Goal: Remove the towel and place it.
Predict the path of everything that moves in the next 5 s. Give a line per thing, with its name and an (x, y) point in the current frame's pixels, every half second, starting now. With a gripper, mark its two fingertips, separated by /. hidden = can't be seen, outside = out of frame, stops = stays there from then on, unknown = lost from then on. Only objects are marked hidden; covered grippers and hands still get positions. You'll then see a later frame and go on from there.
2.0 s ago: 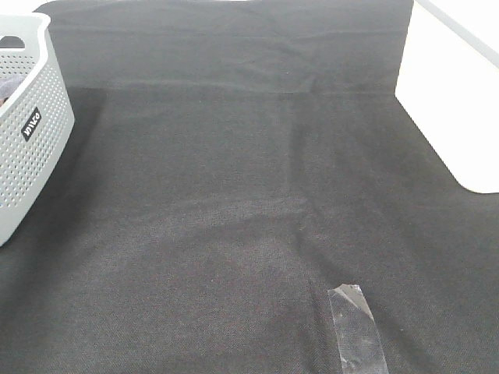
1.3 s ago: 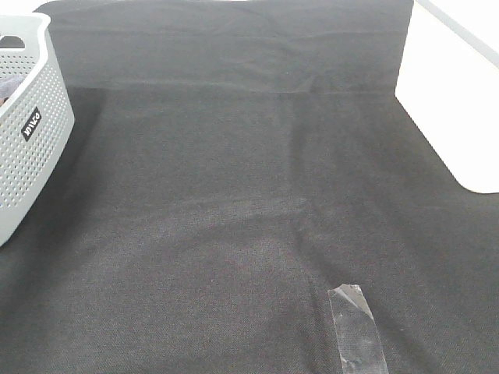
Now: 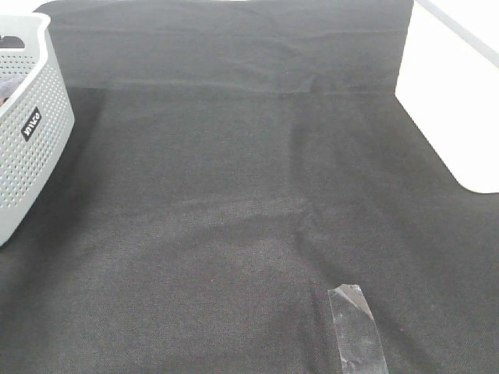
brown towel: (2, 101) (2, 101) (2, 101) (4, 90) (8, 62) (36, 48) (79, 48) (133, 61) (132, 56) (127, 53) (128, 61)
right gripper: outside outside outside outside outside outside outside outside outside (296, 104)/(320, 135) (242, 93)/(281, 123)

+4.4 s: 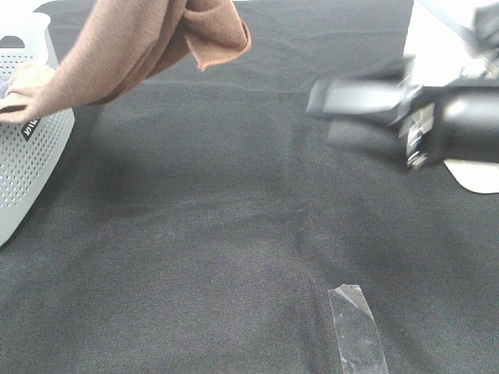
brown towel: (126, 51) (128, 60) (129, 65) (128, 65) (127, 65) (127, 65) (124, 64) (149, 73) (218, 89) (269, 91) (237, 83)
right gripper: (307, 107)/(328, 138) (253, 96)/(289, 125) (210, 90)/(257, 118) (197, 94)/(242, 120) (186, 82)/(229, 110) (188, 79)/(218, 98) (200, 71)/(211, 80) outside outside outside outside

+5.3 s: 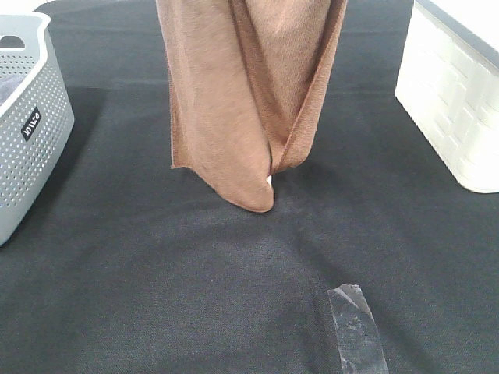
brown towel: (247, 87) (241, 86) (242, 85) (244, 84) (222, 81) (207, 79) (240, 83) (241, 81) (253, 64) (242, 47) (235, 53)

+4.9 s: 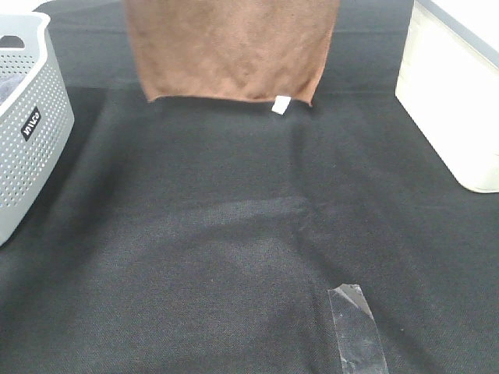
brown towel: (232, 48) (243, 64) (232, 51) (248, 56) (269, 58) (264, 59) (260, 61) (272, 66) (281, 91) (286, 147) (290, 214)
left gripper: outside outside outside outside outside outside outside outside (132, 39)/(130, 46) (123, 125)/(123, 134) (119, 262)/(120, 270)

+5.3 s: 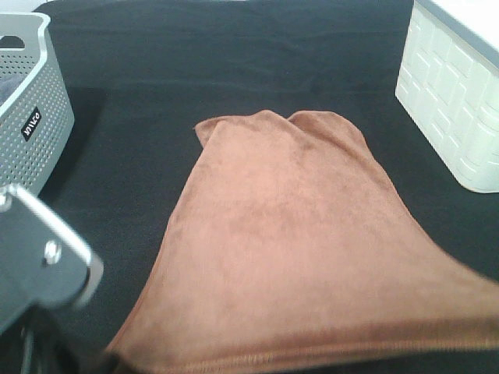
brown towel: (292, 256) (285, 265) (276, 270) (271, 271) stops
left gripper: (119, 358)/(120, 366) outside outside outside outside outside (117, 221)/(114, 229) (122, 198)/(119, 207) (129, 167)/(126, 178) (132, 149)/(128, 160) (128, 153)/(124, 164)
right gripper: outside outside outside outside outside (456, 256)/(438, 340) (433, 104)/(450, 156) (424, 44)/(455, 86) (422, 33)/(455, 76) (421, 25)/(455, 69) outside

